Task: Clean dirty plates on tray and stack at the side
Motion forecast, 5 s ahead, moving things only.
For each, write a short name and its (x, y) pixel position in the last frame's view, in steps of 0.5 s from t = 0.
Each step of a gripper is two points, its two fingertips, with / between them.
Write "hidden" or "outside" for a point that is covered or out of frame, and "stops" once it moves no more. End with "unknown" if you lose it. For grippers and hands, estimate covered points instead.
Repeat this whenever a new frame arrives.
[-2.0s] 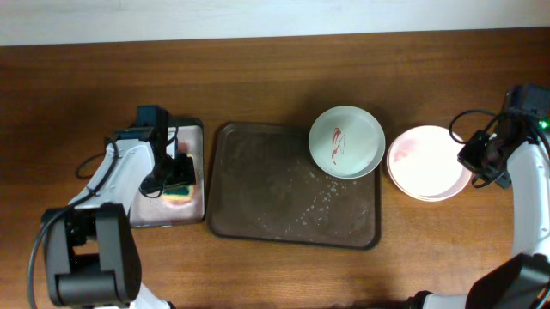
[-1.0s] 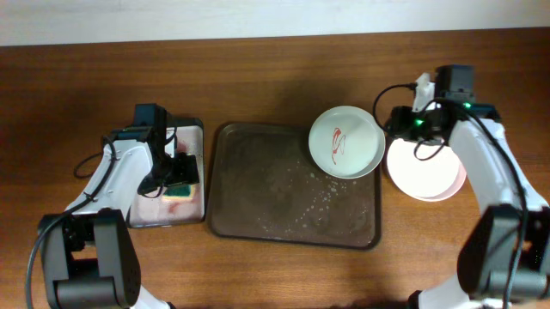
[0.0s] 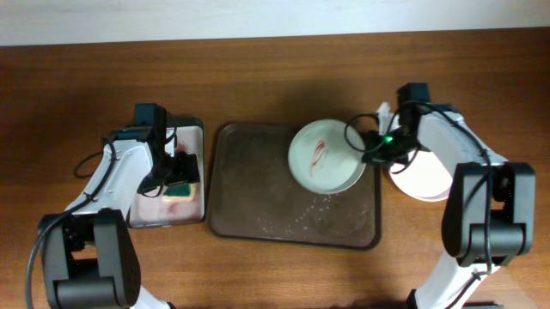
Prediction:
pale green plate: (327, 156) (301, 171) stops
green and yellow sponge: (180, 179) (180, 179) (180, 178) (167, 153) (147, 134) (148, 130) hidden hidden (209, 172) (257, 168) (293, 165)
robot's left gripper: (159, 185)/(195, 177) (162, 175)/(192, 168) (179, 180)/(179, 180) (167, 154)/(167, 154) (143, 141)/(143, 141) (150, 139)/(150, 139) (150, 139)/(150, 139) (167, 152)/(167, 152) (193, 175)/(193, 175) (266, 153)/(266, 153) (300, 170)/(300, 170)
robot's right gripper: (362, 161)/(362, 161) (332, 171)/(332, 171) stops

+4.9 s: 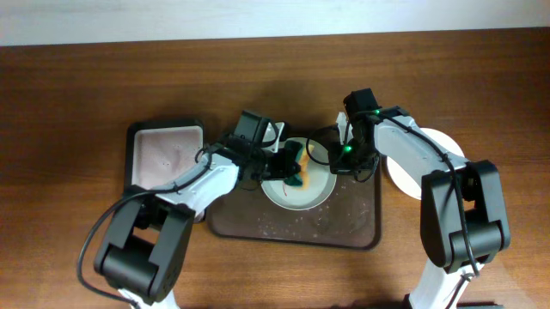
pale green plate: (298, 173) (296, 174) (294, 174) (294, 174) (294, 174) (295, 174) (305, 166) (318, 154) (318, 153) (311, 165) (303, 176)
green and yellow sponge: (296, 166) (281, 162) (274, 156) (277, 158) (260, 166) (204, 163) (180, 168) stops
robot's left gripper: (299, 168)/(299, 168) (287, 175)/(287, 175) (274, 155)/(274, 155) (294, 168)/(294, 168) (267, 158)/(267, 158) (202, 158)/(202, 158) (175, 167)/(175, 167) (166, 177)/(191, 174) (165, 181)/(192, 178) stops
robot's right gripper: (334, 171)/(334, 171) (333, 172)/(334, 172) (332, 172)/(332, 172) (332, 172)/(332, 172) (329, 173)/(337, 173) (329, 178)/(334, 178) (333, 179)/(334, 179) (363, 146)/(363, 146) (352, 138)/(352, 138) (354, 166)/(355, 166) (322, 181)/(341, 189)

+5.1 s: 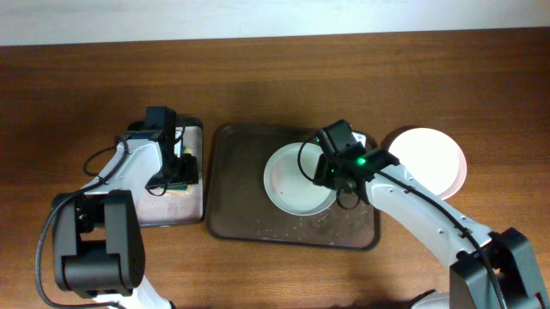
green and yellow sponge: (180, 172) (179, 172) (179, 173) (175, 163) hidden (146, 137) (161, 156) (186, 169) (212, 165) (242, 171) (272, 177)
robot's left gripper: (165, 182)/(193, 178) (166, 177)/(193, 174) (180, 178)/(181, 177) (179, 176)/(180, 175) (150, 159)/(150, 159) (149, 157)/(149, 156) (156, 159)/(156, 159) (181, 183)/(181, 182) (238, 156)/(238, 155) (287, 178)/(288, 178) (268, 177)/(268, 177)
robot's right gripper: (321, 173)/(341, 178) (336, 159)/(349, 158) (334, 174)/(335, 174) (331, 179)/(331, 179) stops

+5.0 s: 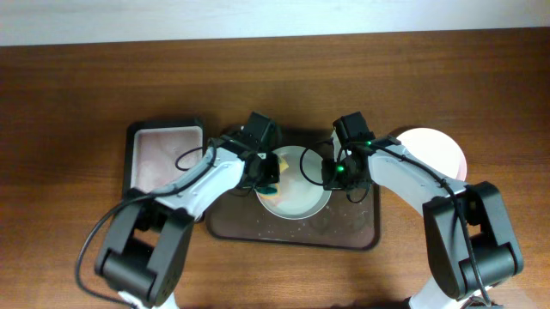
pale green plate: (294, 182) (293, 185) (304, 172) (323, 149) (337, 136) (348, 126) (349, 123) (375, 125) (425, 139) (433, 156) (426, 162)
green and yellow sponge: (272, 177) (215, 168) (179, 161) (187, 164) (198, 169) stops
robot's left gripper: (268, 177)/(268, 177) (214, 160)/(215, 160) (173, 168)/(173, 168) (186, 167)/(187, 166) (202, 171)/(202, 171) (196, 173)/(207, 172) (192, 174)/(211, 172) stops
robot's right gripper: (330, 183)/(330, 183) (329, 185)/(332, 185) (338, 173)/(338, 173) (365, 145)/(365, 145) (375, 131)/(375, 131) (381, 123)/(381, 123) (385, 121)/(385, 121) (400, 123)/(400, 123) (482, 163)/(482, 163) (446, 188)/(456, 195) (396, 225)/(404, 229)

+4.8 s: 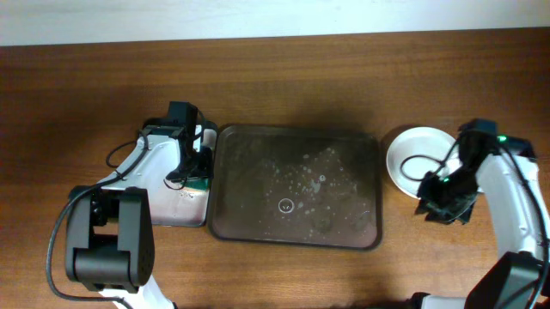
green and yellow sponge: (197, 168) (197, 168) (197, 168) (197, 168) (195, 167) (190, 164) (183, 162) stops
dark brown tray: (296, 187) (296, 187) (296, 187) (297, 185) (294, 174) (286, 167) (280, 167) (280, 167) (281, 168) (281, 171) (281, 173)
tub of soapy water: (174, 173) (174, 173) (174, 173) (174, 173) (171, 171) (164, 168) (158, 166) stops
robot's left gripper: (192, 174)/(211, 172) (191, 174)/(211, 172) (191, 174)/(211, 172) (192, 174)/(211, 172) (191, 174)/(210, 172) (179, 169)/(198, 164) (178, 152)/(194, 147) (215, 164)/(218, 164) (217, 213)/(217, 213) (216, 219)/(216, 219) (211, 215)/(222, 213)
robot's right gripper: (415, 214)/(423, 218) (377, 228)/(385, 230) (379, 226)/(387, 229) (378, 225)/(382, 226) (376, 205)/(379, 205) (361, 201)/(366, 202) (357, 199)/(367, 200) (360, 195)/(371, 196) (365, 191)/(376, 192) (365, 193)/(376, 194) (359, 192)/(380, 195)

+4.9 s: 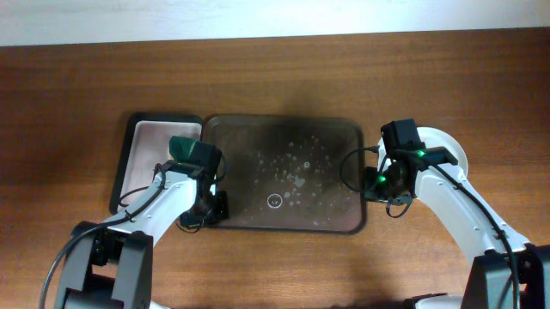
robot's left gripper: (214, 222)/(217, 222) (186, 160)/(216, 155) (160, 189)/(198, 183) (137, 212)/(186, 208) (137, 215)/(187, 211) (138, 216)/(187, 212) (138, 216)/(187, 212) (138, 216)/(187, 212) (138, 216)/(187, 212) (138, 211)/(184, 205) (141, 198)/(185, 194)
robot's right gripper: (363, 192)/(378, 194) (354, 164)/(394, 164) (376, 169)/(422, 166) (398, 210)/(449, 206) (399, 214)/(450, 211) (397, 186)/(446, 180) (381, 186)/(424, 181) stops

